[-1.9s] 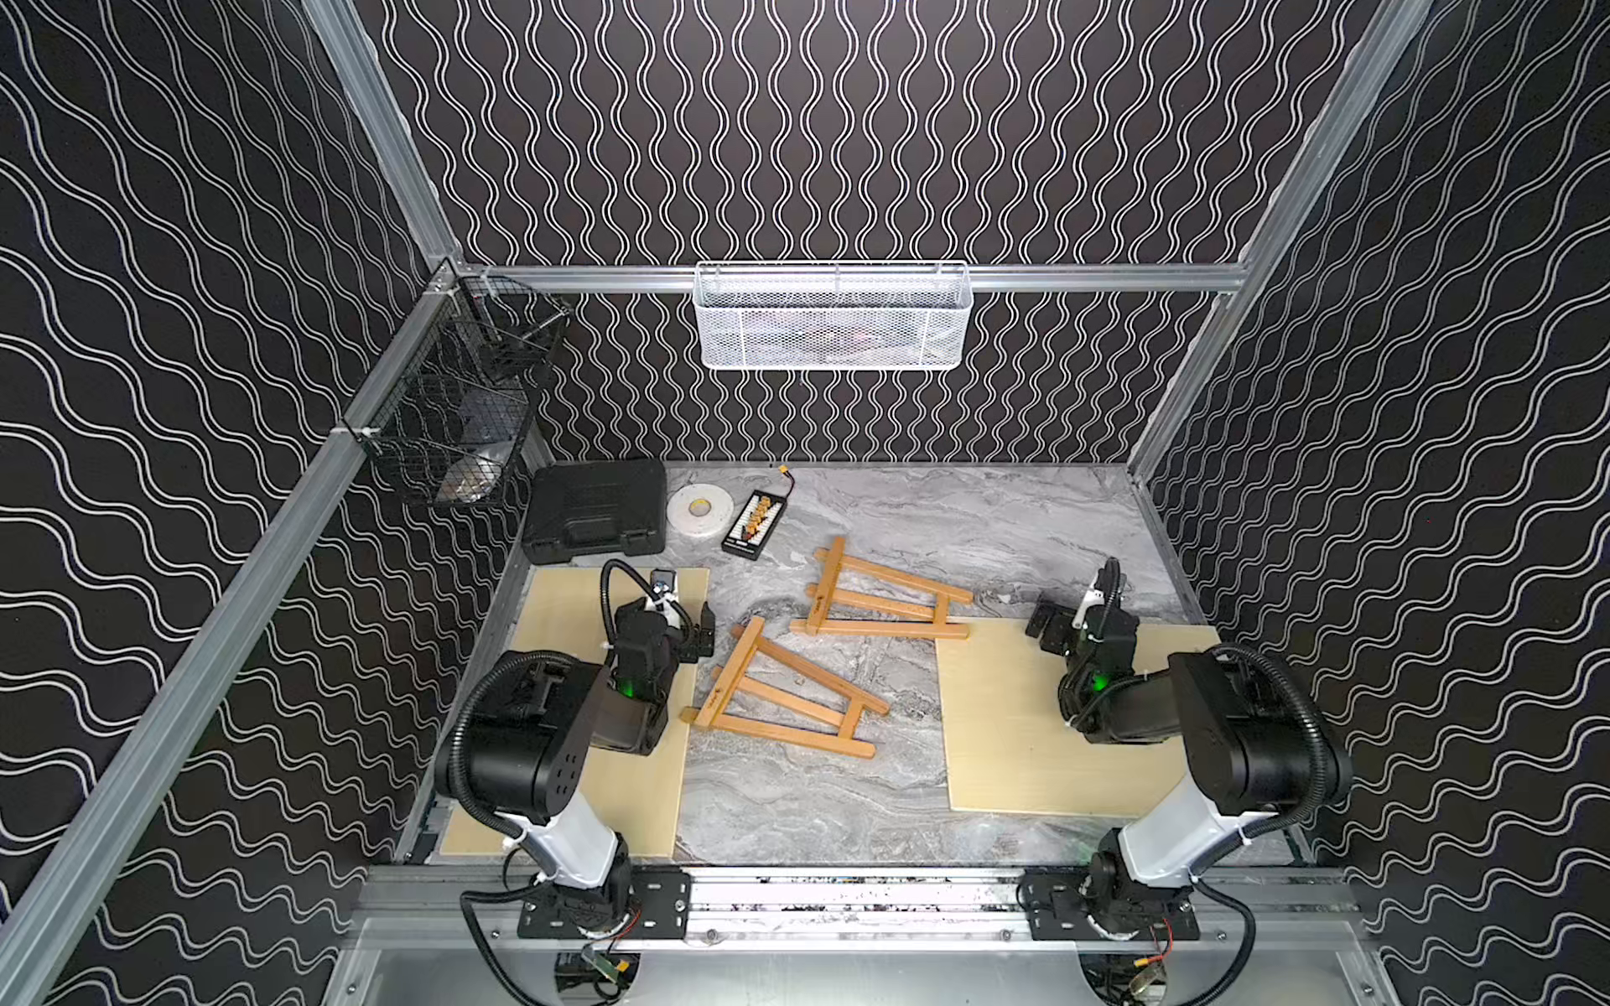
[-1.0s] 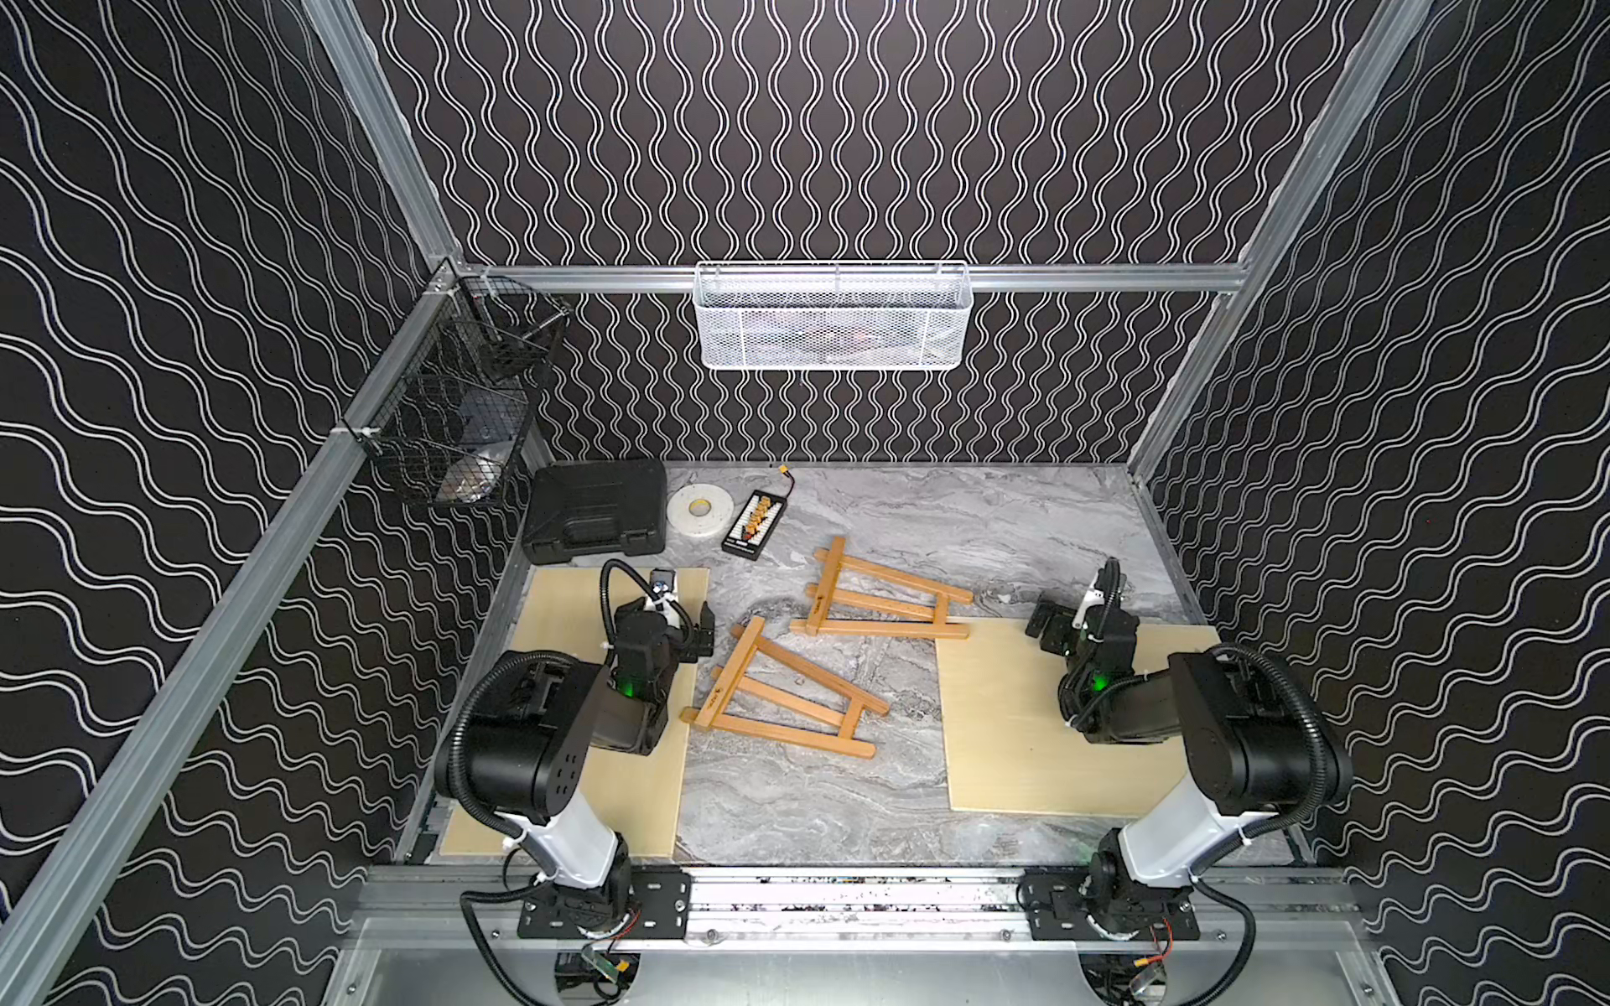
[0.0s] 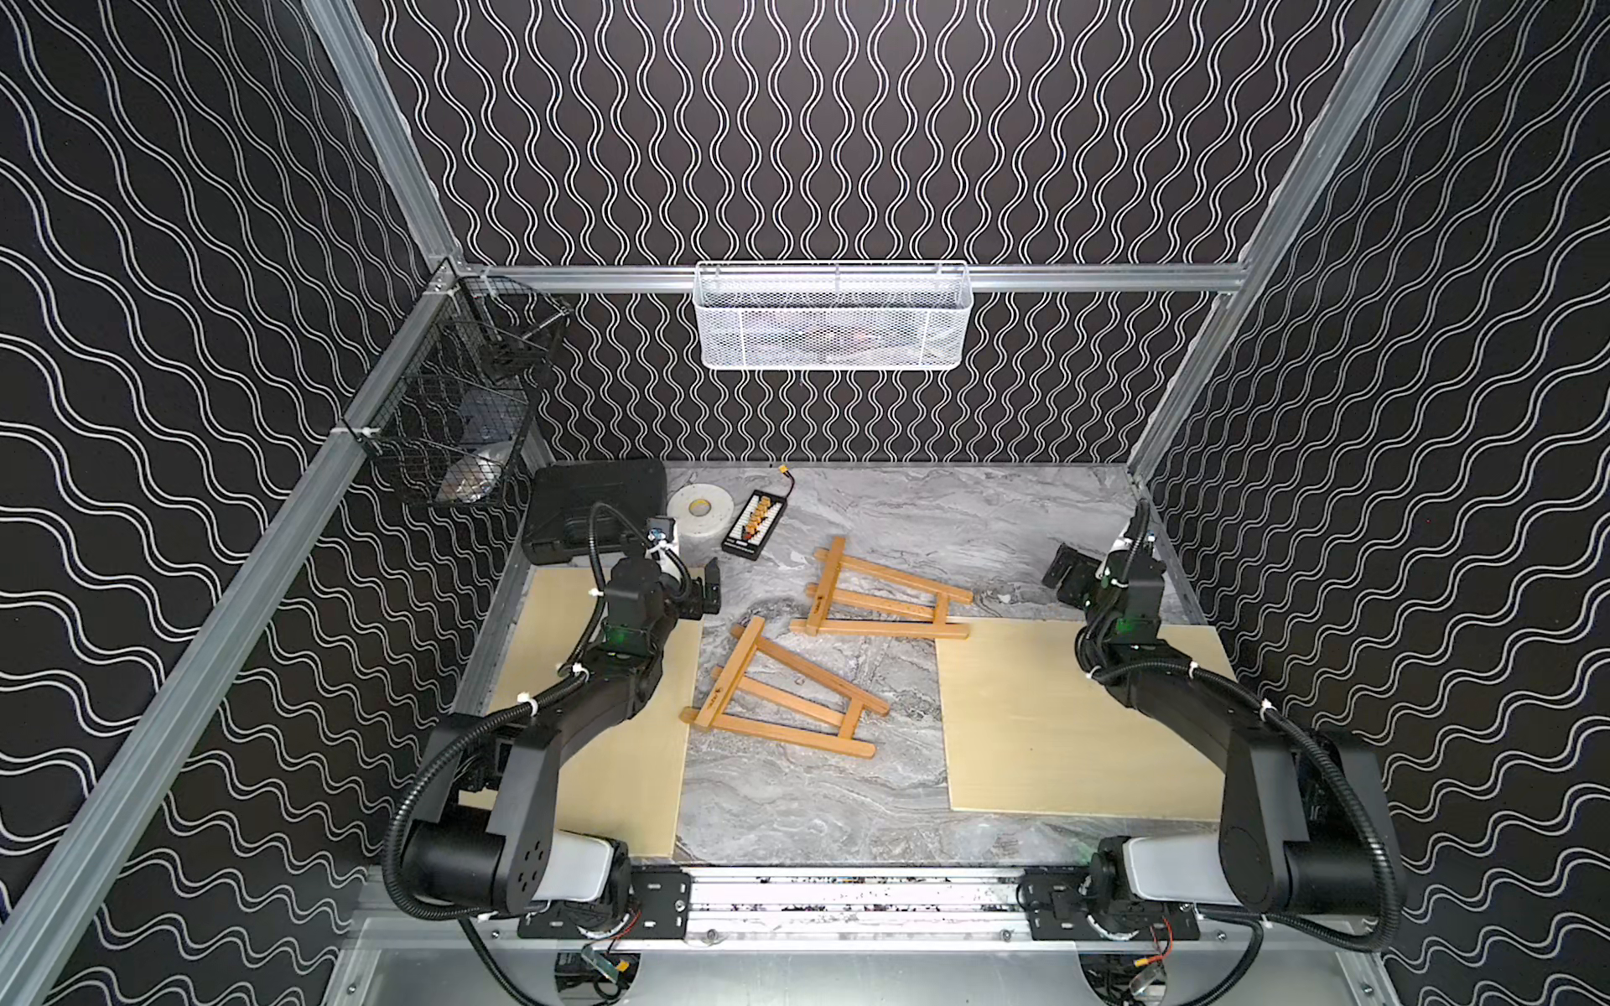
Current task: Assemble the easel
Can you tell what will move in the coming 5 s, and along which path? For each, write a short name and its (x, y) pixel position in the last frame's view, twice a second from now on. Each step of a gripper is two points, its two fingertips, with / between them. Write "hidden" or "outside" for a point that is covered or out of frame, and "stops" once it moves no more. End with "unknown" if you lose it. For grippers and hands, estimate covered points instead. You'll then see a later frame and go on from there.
small wooden easel: (878, 596) (878, 596) (878, 596) (878, 596) (878, 596) (878, 596) (878, 596) (878, 596) (876, 593) (879, 568) (885, 552)
robot's left gripper: (653, 555)/(714, 561) (646, 560)/(703, 545) (718, 576)/(774, 573) (814, 586)/(864, 616) (869, 601)/(900, 639) (888, 611)/(908, 643) (896, 620)/(908, 643) (903, 621)/(910, 637) (909, 613)/(913, 624) (922, 576)/(927, 587) (924, 557)/(932, 568)
robot's right gripper: (1063, 549)/(1125, 573) (1066, 561)/(1111, 602) (1003, 582)/(1042, 621) (959, 630)/(996, 663) (959, 634)/(994, 664) (963, 627)/(999, 654) (964, 626)/(1000, 652) (967, 627)/(1004, 654) (973, 624)/(1011, 652) (983, 608)/(1021, 635) (992, 586)/(1029, 607)

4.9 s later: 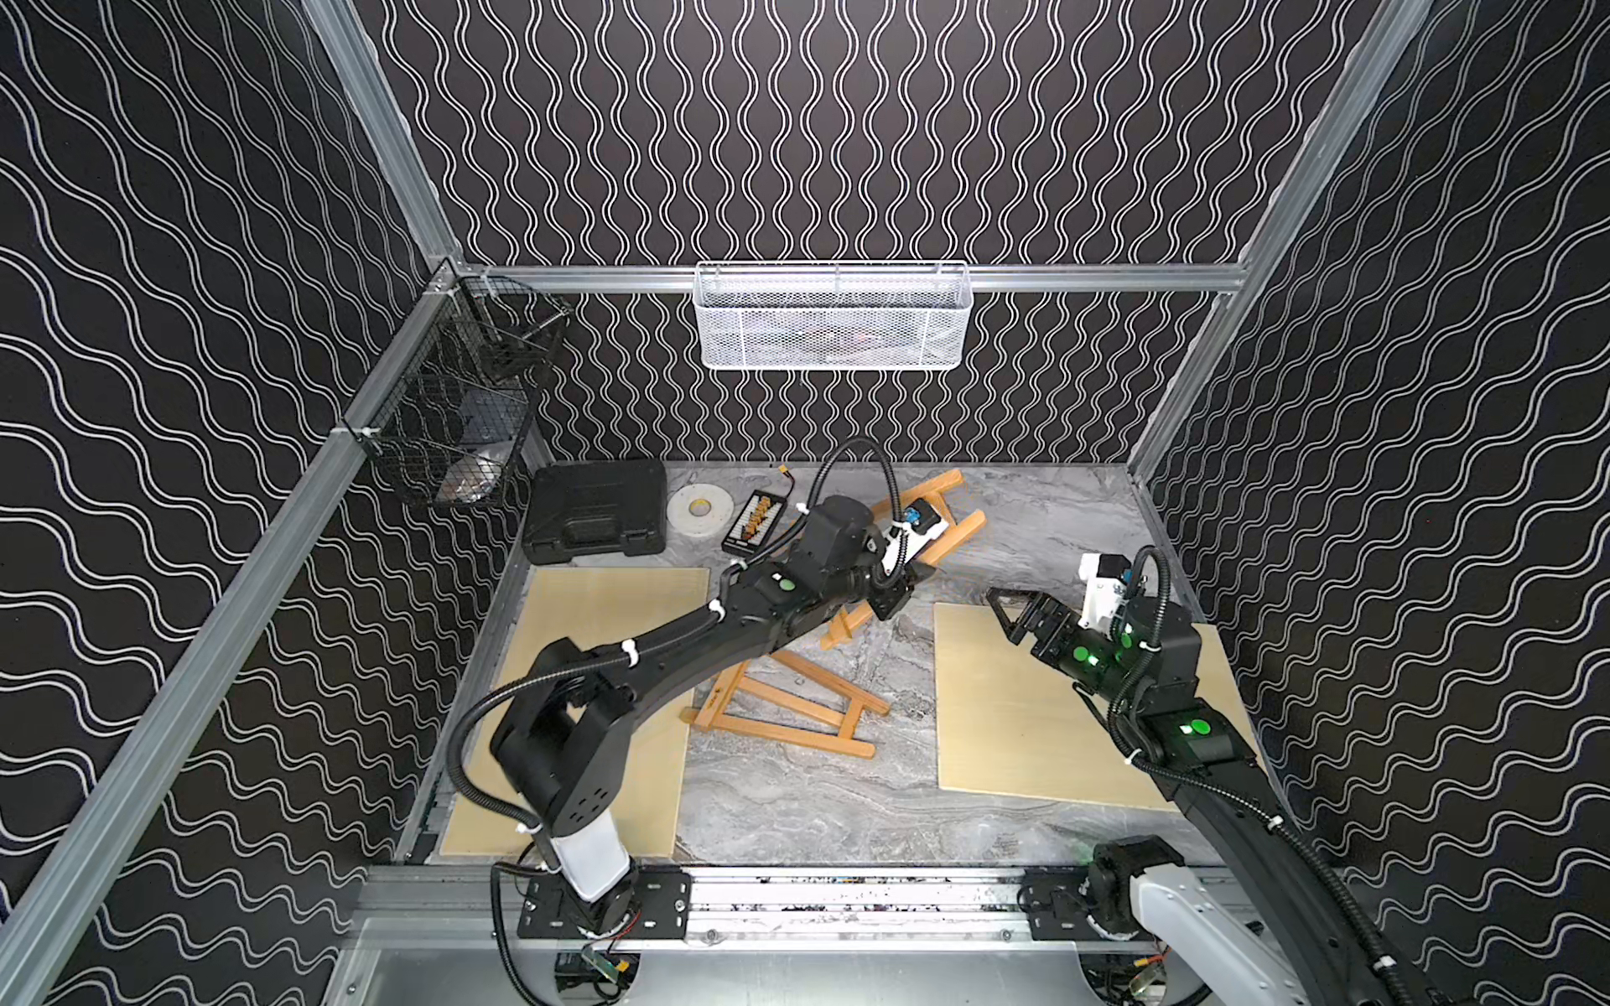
small wooden easel: (885, 551) (885, 556) (883, 561) (885, 561) (885, 564) (887, 569) (894, 562) (901, 547) (906, 531) (900, 519) (886, 513)
robot's left gripper: (924, 558)/(932, 569) (915, 551)/(924, 560) (912, 547)/(921, 555) (917, 548)/(926, 557) (917, 554)/(926, 563) (913, 566)/(921, 576) (923, 556)/(932, 565) (934, 534)/(944, 541) (942, 525)/(951, 531) (930, 509)/(941, 514) (915, 505)/(925, 510)
robot's right gripper: (991, 592)/(1027, 615) (990, 577)/(1029, 595) (945, 578)/(993, 591) (919, 593)/(965, 594) (921, 582)/(973, 589) (967, 564)/(1021, 582) (967, 573)/(1019, 591) (1006, 572)/(1055, 604) (1004, 579)/(1054, 611) stops

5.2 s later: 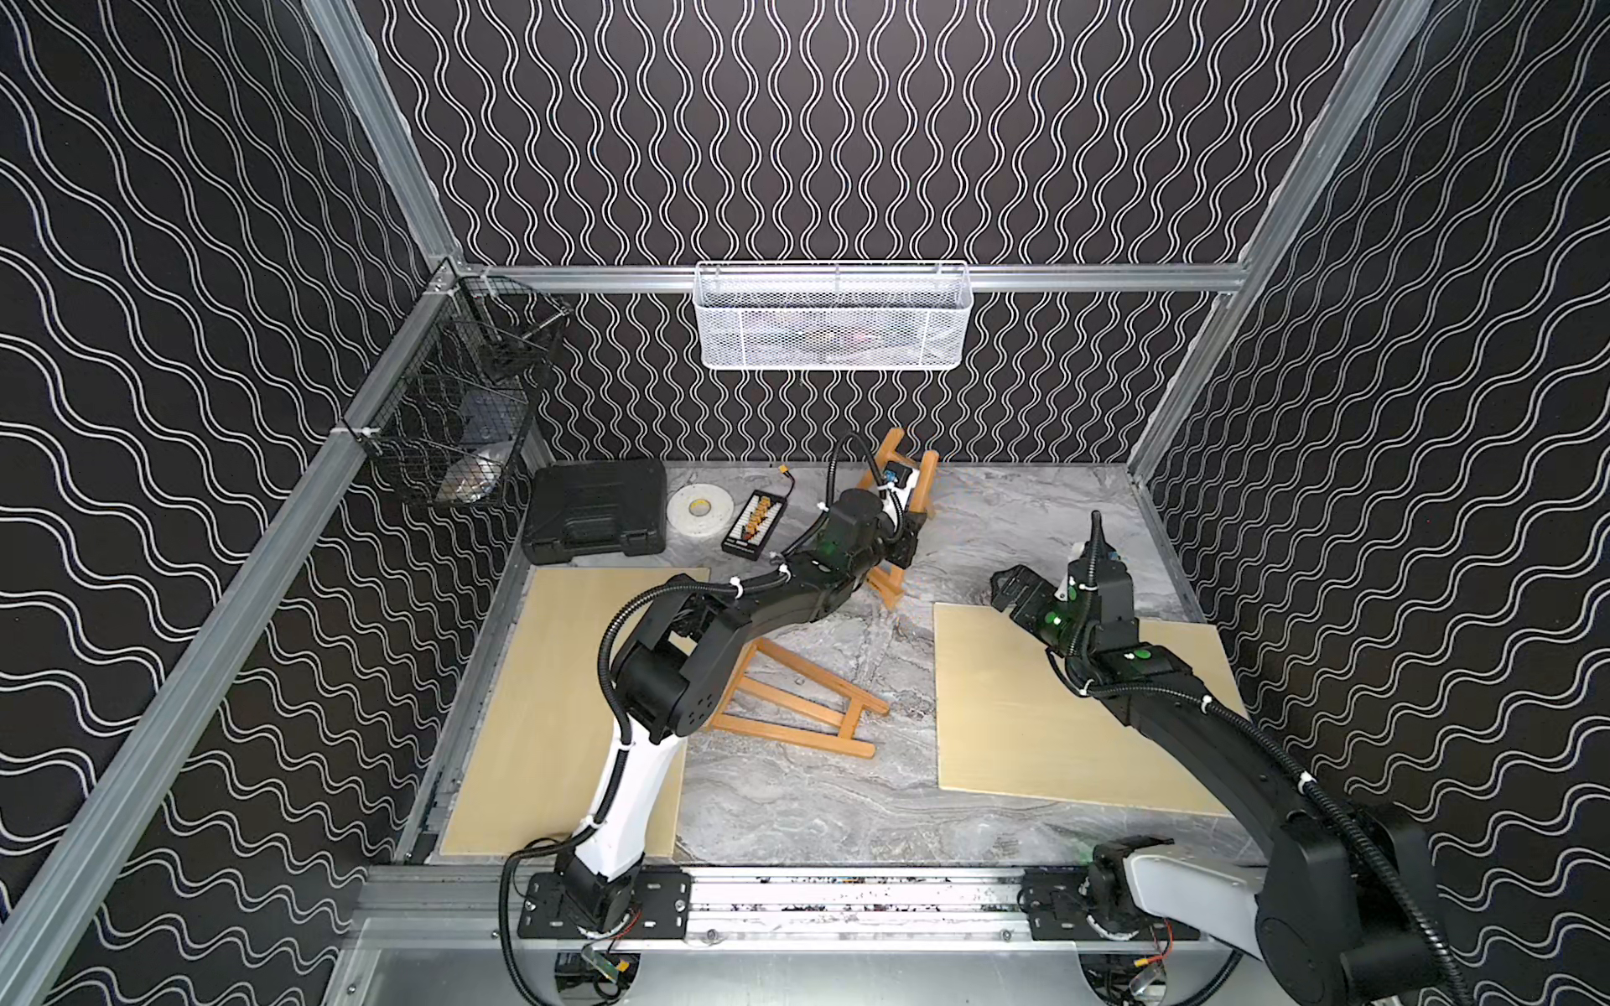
light plywood board: (1092, 709) (1092, 709) (1092, 709) (1092, 709) (1092, 709) (1092, 709) (1092, 709) (1090, 709) (1082, 709) (1058, 703) (1044, 684)
robot's left gripper: (909, 508)/(923, 515) (902, 519)/(925, 530) (892, 537)/(922, 550) (937, 592)/(970, 610) (960, 619)/(998, 640) (964, 615)/(1004, 636) (959, 599)/(1000, 621) (956, 597)/(995, 616) (942, 614)/(978, 635) (922, 647)/(956, 669) (910, 676)/(946, 695)
robot's right gripper: (996, 577)/(1043, 611) (1000, 576)/(1047, 610) (1013, 605)/(1062, 646) (1036, 662)/(1086, 714) (1041, 712)/(1083, 775) (1049, 727)/(1086, 795) (1053, 741)/(1087, 811) (1057, 737)/(1088, 808) (1069, 736)/(1097, 807) (1089, 721)/(1117, 790) (1114, 670)/(1135, 735)

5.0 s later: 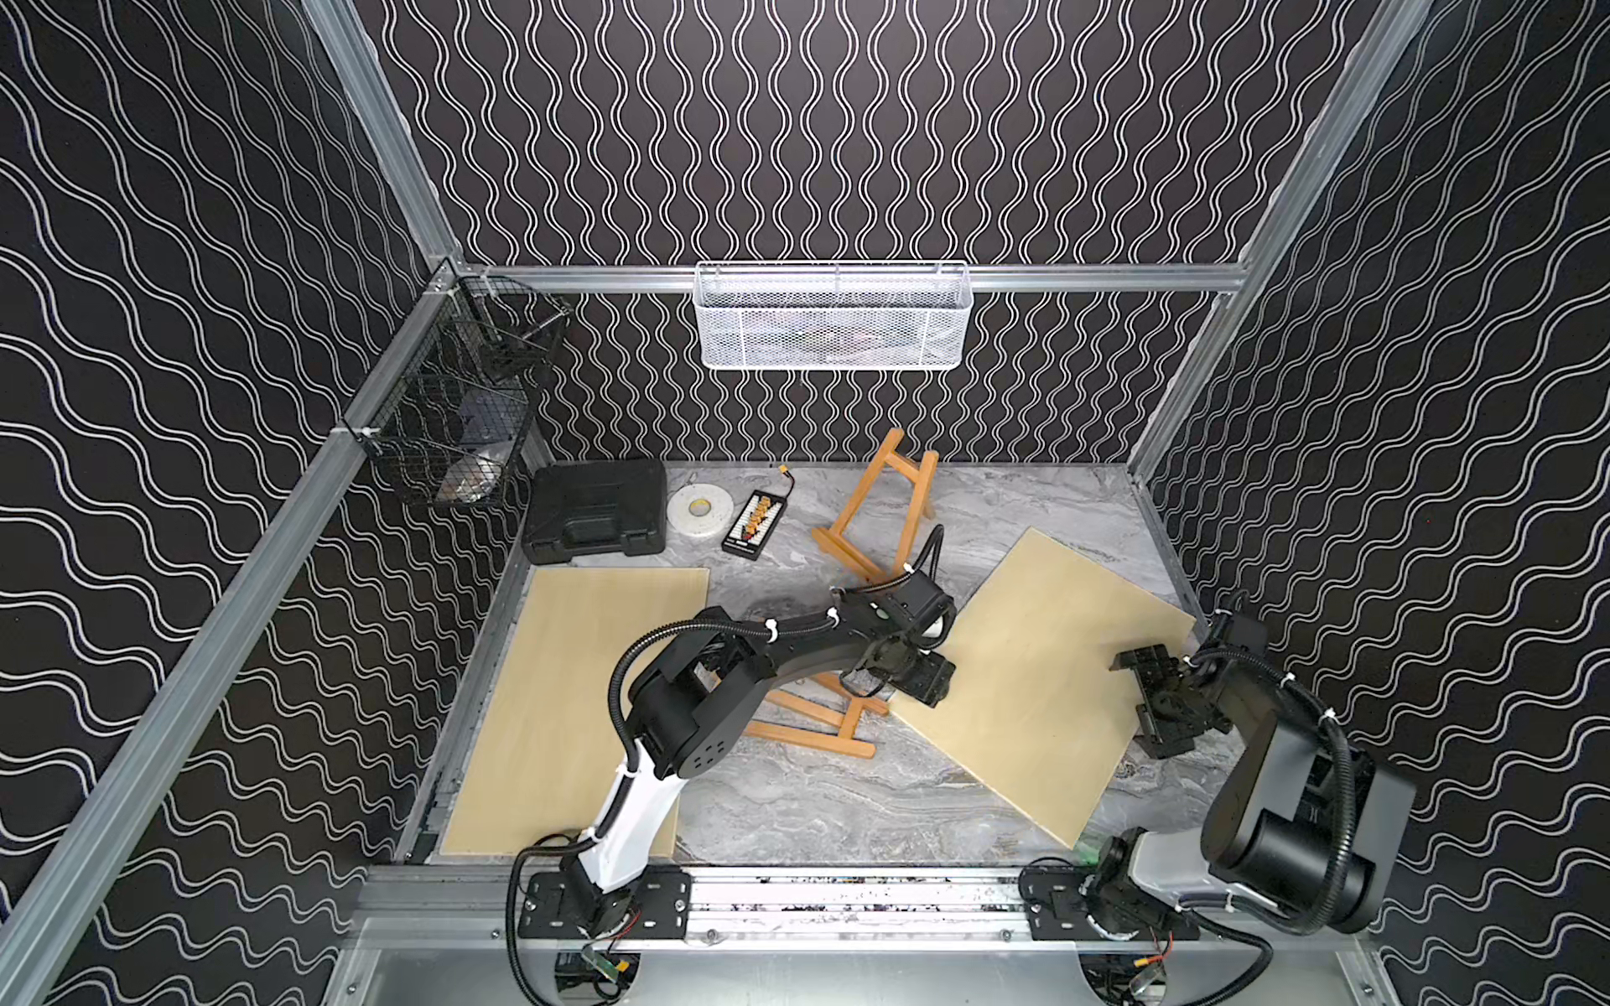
robot's left gripper: (910, 675)/(947, 694) (912, 668)/(953, 684) (913, 663)/(955, 676) (919, 665)/(960, 677) (926, 687)/(968, 696) (932, 710)/(973, 714) (924, 698)/(966, 697) (923, 674)/(968, 673) (927, 667)/(971, 666) (938, 697)/(979, 691) (950, 692)/(987, 683)

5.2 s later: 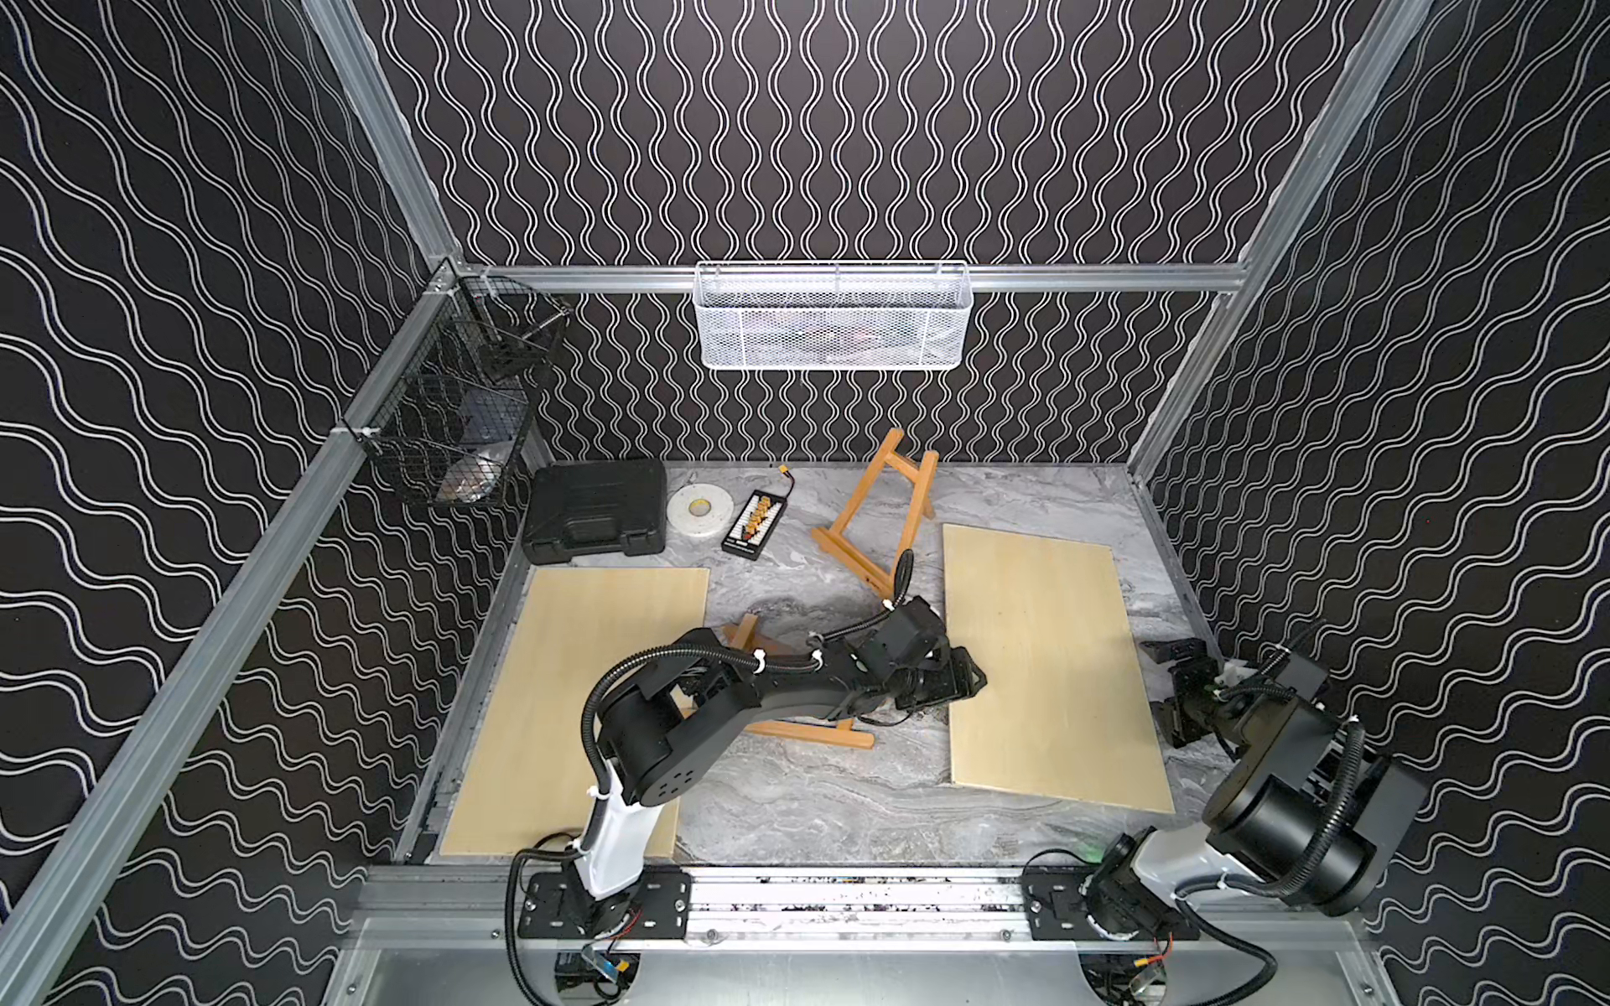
light plywood board: (1046, 669) (1044, 675) (1039, 677) (1035, 675) (1030, 674) (1025, 672) (1036, 675) (1051, 679) (1047, 681) (1028, 684) (1015, 684)
robot's left gripper: (953, 690)/(989, 680) (1000, 677)/(1032, 667) (980, 664)/(1018, 658) (922, 661)/(967, 660) (907, 659)/(954, 658) (924, 661)/(966, 654) (947, 682)/(986, 672) (961, 674)/(996, 662) (1016, 662)/(1042, 649) (944, 661)/(980, 652) (905, 656)/(949, 655)
robot's right gripper: (1137, 654)/(1145, 714) (1142, 658)/(1147, 719) (1141, 662)/(1143, 724) (1116, 660)/(1123, 720) (1111, 661)/(1118, 723) (1113, 657)/(1120, 717) (1138, 655)/(1143, 715) (1154, 658)/(1154, 717) (1153, 660)/(1145, 720) (1144, 666)/(1139, 729) (1103, 665)/(1117, 728)

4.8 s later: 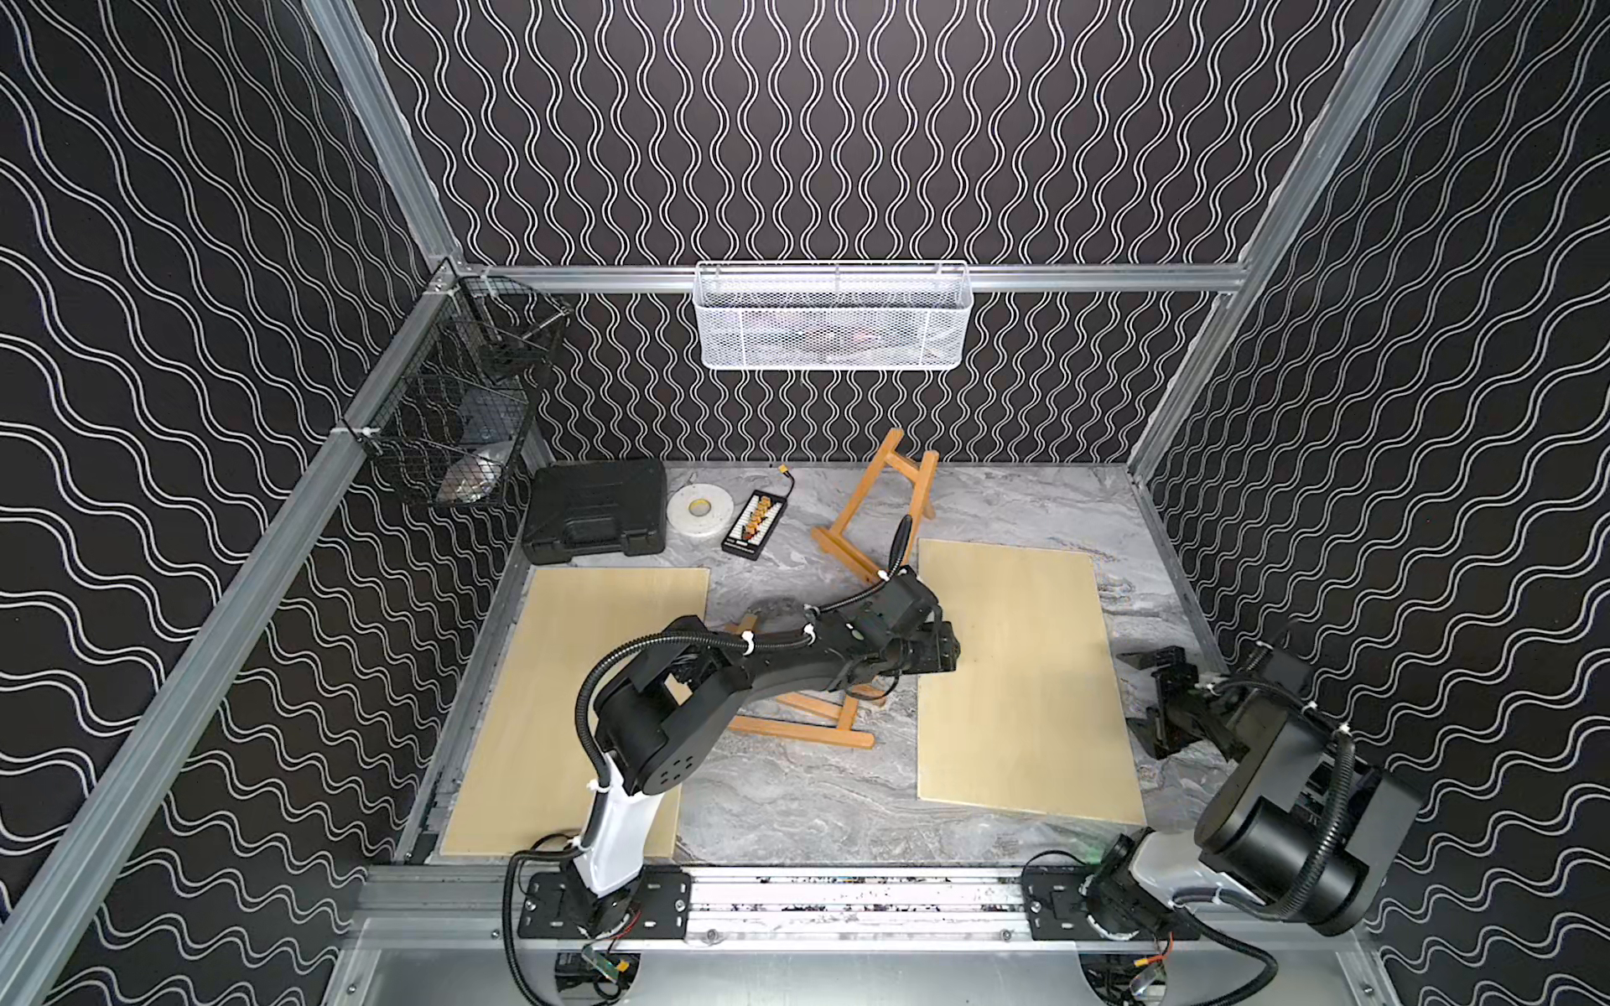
light plywood board: (1019, 684) (1010, 684) (1013, 682) (1014, 682) (1016, 680) (1023, 675) (1038, 659) (1036, 658) (1035, 653) (1042, 653) (1054, 654)
robot's left gripper: (917, 652)/(959, 648) (894, 659)/(938, 658) (915, 646)/(958, 643) (902, 659)/(949, 657) (920, 663)/(965, 654) (934, 674)/(973, 660) (1011, 684)/(1041, 668) (1006, 684)/(1042, 672) (995, 672)/(1024, 665) (998, 665)/(1011, 664) (1009, 665)/(1017, 663)
robot's right gripper: (1117, 665)/(1125, 728) (1109, 677)/(1128, 743) (1088, 681)/(1117, 743) (1099, 684)/(1125, 749) (1092, 683)/(1117, 747) (1119, 675)/(1127, 740) (1130, 664)/(1136, 727) (1130, 667)/(1134, 731) (1127, 669)/(1131, 733) (1110, 682)/(1131, 747) (1107, 673)/(1143, 736)

